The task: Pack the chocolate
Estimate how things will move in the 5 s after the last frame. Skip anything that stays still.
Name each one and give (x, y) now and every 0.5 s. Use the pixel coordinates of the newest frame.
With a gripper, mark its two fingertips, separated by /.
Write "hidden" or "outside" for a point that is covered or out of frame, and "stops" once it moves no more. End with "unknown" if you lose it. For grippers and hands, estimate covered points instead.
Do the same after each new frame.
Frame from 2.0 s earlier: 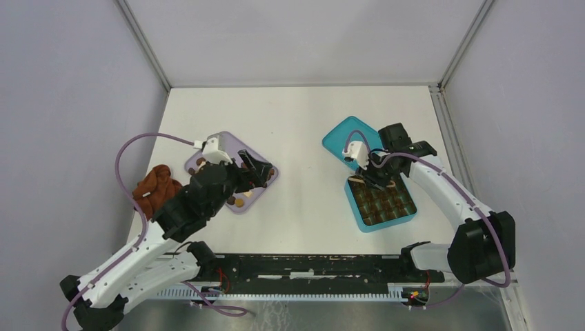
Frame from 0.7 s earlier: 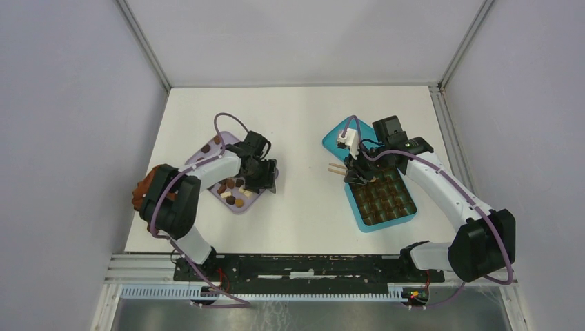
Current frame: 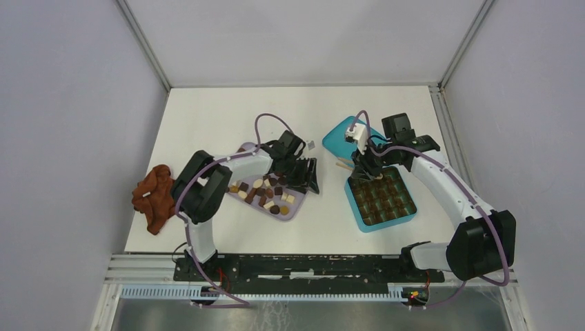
wooden tongs: (359, 169) (358, 155) (332, 185) (318, 197) (313, 195) (309, 194) (308, 196) (311, 194) (345, 174) (383, 180) (389, 184)
white square chocolate: (290, 198) (294, 198) (294, 198) (294, 198) (294, 198) (294, 198) (294, 198) (296, 196) (326, 168) (363, 172) (368, 178)
robot's left gripper: (307, 192)/(318, 192) (293, 171)/(307, 172) (227, 160)/(250, 157) (205, 164)/(226, 157) (204, 165)/(225, 158) (205, 166)/(226, 158) (207, 165)/(227, 157) (208, 164)/(228, 157) (215, 161)/(235, 154) (237, 157)/(259, 151) (241, 159)/(261, 153)
robot's right gripper: (351, 175)/(354, 169) (353, 160)/(356, 153) (328, 194)/(329, 186) (322, 208)/(322, 200) (317, 204)/(317, 194) (312, 204)/(313, 194) (313, 205)/(314, 197) (313, 200)/(313, 196) (336, 176)/(337, 173) (384, 183)/(386, 180) (385, 191)/(387, 188)

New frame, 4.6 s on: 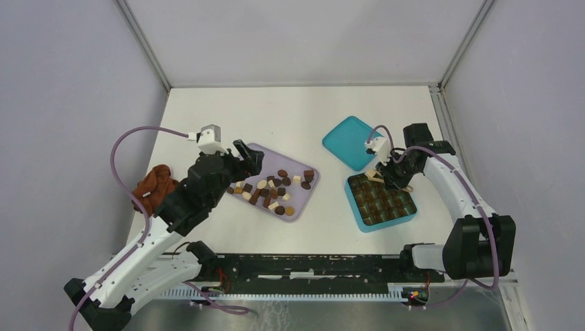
wooden tongs: (390, 182) (389, 185) (387, 188) (366, 190) (342, 192) (323, 203) (312, 204) (307, 205) (306, 207) (306, 204) (314, 188)
robot's left gripper: (239, 158)/(261, 152) (241, 159)/(261, 153) (242, 159)/(263, 153) (242, 159)/(262, 153) (241, 160)/(261, 153) (234, 162)/(254, 155) (228, 164)/(248, 157) stops
robot's right gripper: (386, 187)/(387, 184) (385, 192)/(387, 188) (384, 195)/(388, 188) (378, 189)/(382, 182) (338, 196)/(339, 188) (317, 216)/(316, 208) (311, 213)/(310, 204) (310, 214)/(309, 203) (307, 214)/(306, 202) (307, 214)/(306, 205) (313, 207)/(313, 200)

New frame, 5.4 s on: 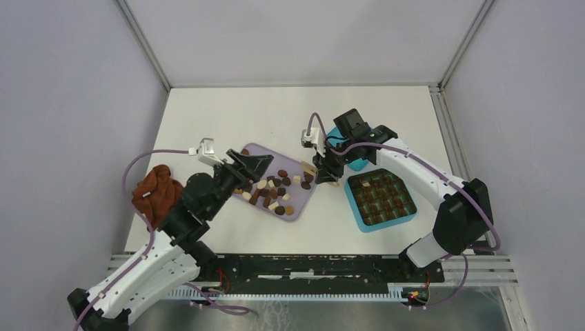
wooden tongs: (321, 175) (318, 169) (317, 167) (317, 167) (317, 167) (317, 165) (317, 165) (316, 165) (316, 181) (313, 198) (310, 201)
robot's left gripper: (260, 162)/(272, 155) (292, 161)/(303, 151) (298, 156)/(306, 148) (304, 153)/(305, 152) (300, 154)/(301, 153) (302, 152)/(303, 150) (301, 157)/(304, 149) (273, 160)/(287, 146) (228, 161)/(247, 150) (217, 169)/(234, 157) (215, 169)/(233, 157)
robot's right gripper: (315, 181)/(316, 175) (310, 174)/(312, 168) (308, 171)/(309, 165) (308, 172)/(310, 165) (306, 178)/(307, 164) (305, 172)/(306, 163) (306, 170)/(307, 165) (310, 172)/(311, 167) (309, 192)/(309, 185) (312, 208)/(312, 200) (312, 214)/(312, 205)

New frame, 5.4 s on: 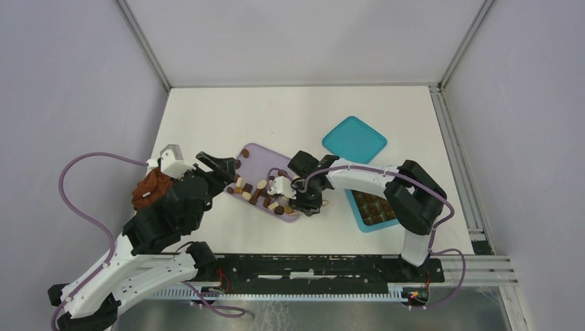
wooden tongs: (306, 205) (305, 206) (305, 206) (304, 206) (304, 206) (303, 206) (303, 206) (310, 199) (323, 180) (342, 182) (369, 164)
round caramel chocolate: (288, 209) (287, 209) (286, 209) (286, 209) (285, 209) (285, 208) (284, 208) (288, 199) (282, 195) (285, 201) (286, 203)
robot's left gripper: (216, 171)/(233, 158) (216, 171)/(233, 159) (216, 171)/(233, 159) (217, 170)/(234, 158) (218, 171)/(235, 159) (221, 170)/(238, 158) (222, 170)/(239, 159) (232, 171)/(249, 160) (243, 168)/(259, 158) (260, 169)/(277, 159) (309, 178)/(321, 174)
robot's right gripper: (308, 215)/(307, 205) (308, 216)/(308, 206) (307, 215)/(307, 207) (307, 215)/(307, 206) (305, 214)/(305, 205) (306, 215)/(306, 205) (306, 213)/(306, 206) (309, 206)/(310, 199) (322, 188)/(323, 182) (340, 190)/(341, 185) (367, 158)/(370, 154)

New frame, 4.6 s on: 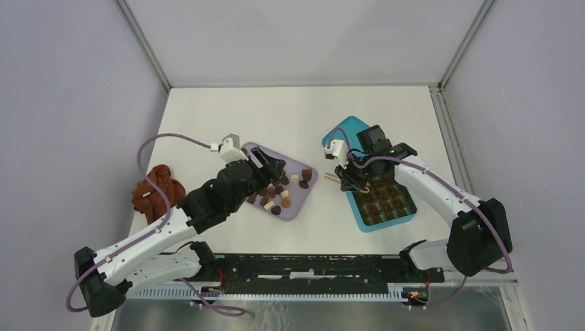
wooden tongs: (347, 183) (377, 158) (388, 146) (387, 145) (386, 147) (385, 156) (383, 162) (357, 170) (351, 171) (348, 172) (346, 173)
robot's left gripper: (266, 170)/(283, 161) (323, 177)/(337, 174) (334, 181)/(350, 183) (331, 168)/(343, 173) (337, 179)/(348, 181) (340, 184)/(349, 184) (329, 177)/(339, 178) (327, 161)/(341, 158) (330, 156)/(338, 152) (334, 155)/(335, 155) (329, 158)/(330, 157)
robot's right gripper: (342, 188)/(343, 183) (373, 153)/(377, 149) (381, 150)/(384, 147) (378, 149)/(381, 145) (376, 151)/(379, 148) (376, 158)/(378, 155) (374, 165)/(376, 161) (346, 173)/(348, 169) (335, 171)/(337, 166) (331, 174)/(335, 162) (329, 177)/(331, 156)

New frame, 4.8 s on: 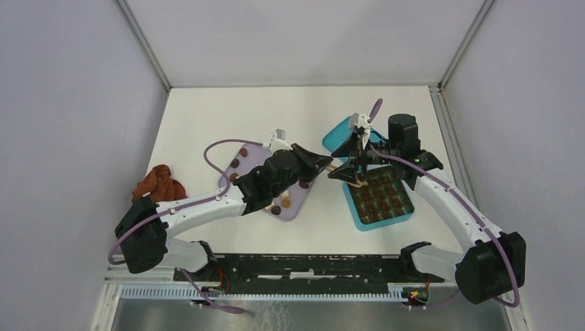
wooden tongs: (346, 175) (345, 171) (345, 171) (344, 169) (336, 166) (330, 173) (318, 184) (309, 192) (305, 196) (303, 198) (298, 199)
robot's left gripper: (330, 159)/(331, 159) (328, 156)/(328, 155) (327, 155)/(328, 154) (327, 155)/(328, 154) (308, 163)/(319, 149) (255, 158)/(270, 145) (212, 153)/(228, 141) (205, 160)/(221, 148) (203, 162)/(218, 151) stops
robot's right gripper: (328, 175)/(331, 155) (330, 181)/(331, 161) (326, 175)/(327, 163) (326, 170)/(327, 164) (325, 167)/(326, 162) (322, 175)/(324, 168) (310, 193)/(310, 185) (303, 202)/(302, 194) (304, 205)/(304, 196) (303, 206)/(302, 196) (299, 208)/(298, 198)

